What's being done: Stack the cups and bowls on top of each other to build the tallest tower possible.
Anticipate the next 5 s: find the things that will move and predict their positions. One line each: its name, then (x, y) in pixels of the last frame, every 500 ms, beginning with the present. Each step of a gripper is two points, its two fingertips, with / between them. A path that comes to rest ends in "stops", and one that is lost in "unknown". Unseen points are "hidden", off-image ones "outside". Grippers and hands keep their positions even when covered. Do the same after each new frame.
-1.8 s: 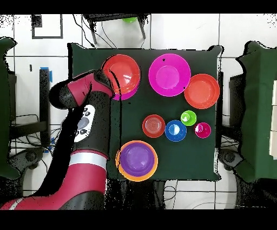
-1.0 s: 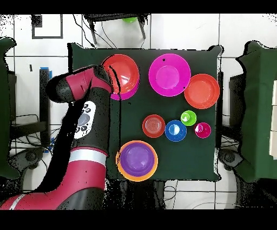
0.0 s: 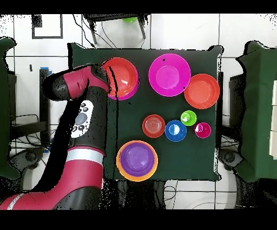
gripper: (102, 81)/(102, 81) (102, 82)/(102, 82) (99, 85)/(106, 86) (99, 87)/(107, 88) (99, 88)/(107, 89) (98, 87)/(106, 88) (93, 81)/(101, 83) (89, 84)/(97, 86) (88, 103)/(96, 105) (86, 128)/(95, 130) (96, 139)/(104, 142)

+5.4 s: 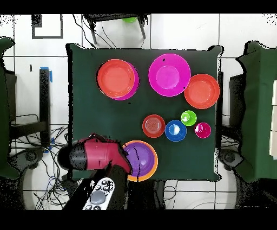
orange bowl: (137, 161) (137, 161) (140, 164) (142, 167) (146, 169) (146, 169) (143, 169) (135, 167) (128, 158) (121, 143) (112, 132)
purple bowl: (137, 159) (137, 159) (140, 163) (142, 166) (146, 167) (146, 167) (143, 167) (135, 166) (128, 156) (121, 142) (112, 131)
gripper: (108, 136)/(116, 139) (120, 139)/(128, 143) (126, 149)/(133, 153) (126, 153)/(133, 156) (131, 156)/(131, 156) (131, 157)/(131, 157) (127, 160)/(127, 160) (117, 162)/(117, 162) (110, 152)/(110, 152) (101, 134)/(101, 134) (90, 132)/(90, 132)

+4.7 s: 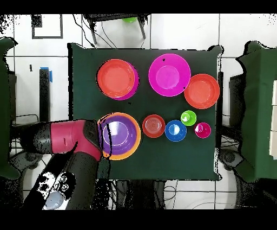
orange bowl: (117, 136) (108, 130) (102, 118) (102, 97) (105, 90) (109, 89) (111, 87) (110, 84) (111, 82) (111, 80) (112, 79)
purple bowl: (117, 135) (109, 129) (102, 117) (103, 96) (105, 89) (109, 88) (111, 87) (110, 84) (112, 82) (112, 80) (113, 79)
gripper: (97, 132)/(97, 132) (85, 130)/(85, 130) (77, 110)/(77, 110) (77, 87)/(77, 87) (82, 81)/(82, 81) (87, 81)/(87, 81) (88, 81)/(88, 81) (88, 76)/(88, 76) (90, 75)/(90, 75) (90, 73)/(90, 73) (91, 72)/(91, 72)

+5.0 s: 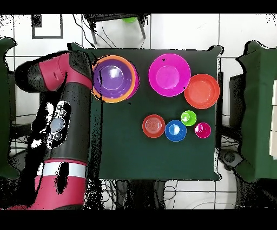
orange bowl: (112, 79) (117, 78) (120, 78) (122, 80) (120, 80) (117, 79) (116, 78) (116, 78) (116, 78) stops
purple bowl: (113, 79) (117, 78) (120, 79) (122, 80) (121, 80) (118, 79) (117, 79) stops
gripper: (91, 72)/(91, 72) (96, 71)/(96, 71) (99, 71)/(99, 71) (101, 74)/(101, 74) (100, 75)/(100, 75) (96, 76)/(96, 76) (94, 75)/(94, 75) (94, 75)/(94, 75) (94, 75)/(94, 75) (94, 72)/(94, 72) (95, 69)/(95, 69)

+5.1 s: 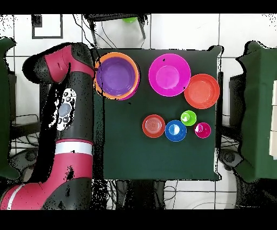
gripper: (95, 68)/(95, 68) (94, 68)/(95, 68) (91, 70)/(98, 71) (89, 71)/(97, 72) (89, 71)/(97, 72) (88, 70)/(96, 71) (89, 66)/(97, 67) (96, 59)/(105, 60) (99, 52)/(109, 54) (99, 51)/(108, 54) (110, 61)/(119, 65)

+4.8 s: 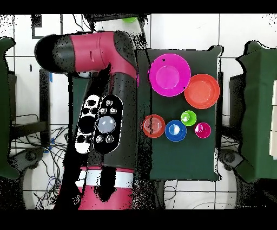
gripper: (105, 58)/(115, 61) (119, 67)/(128, 71) (129, 77)/(138, 82) (140, 84)/(149, 90) (147, 85)/(155, 90) (147, 88)/(155, 92) (145, 93)/(153, 98) (145, 93)/(153, 97) (149, 93)/(156, 97) (146, 104)/(154, 108) (147, 114)/(154, 118)

